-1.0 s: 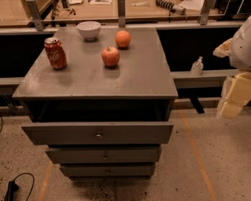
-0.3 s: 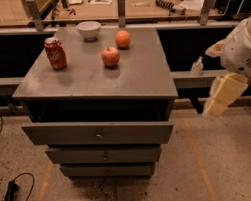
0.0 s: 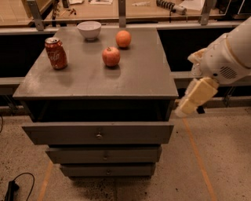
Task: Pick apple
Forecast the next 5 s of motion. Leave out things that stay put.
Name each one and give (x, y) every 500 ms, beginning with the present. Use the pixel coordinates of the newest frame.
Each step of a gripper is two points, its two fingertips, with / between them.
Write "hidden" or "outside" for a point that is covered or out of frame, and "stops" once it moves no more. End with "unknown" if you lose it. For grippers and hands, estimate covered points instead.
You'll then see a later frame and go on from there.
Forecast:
red apple: (111, 57) (111, 57) (111, 57) (111, 57) (111, 57) (111, 57) (111, 57) (110, 57) (109, 57) (112, 55) (114, 51)
robot gripper: (180, 114)/(189, 58) (154, 95)/(175, 51) (146, 86)/(171, 46) (135, 81)/(160, 46) (122, 76)/(144, 44) (114, 71)/(137, 44) (106, 67)/(129, 43) (103, 67)/(122, 46) (102, 64)/(113, 52) (105, 62)/(116, 49) (106, 59)/(118, 45)

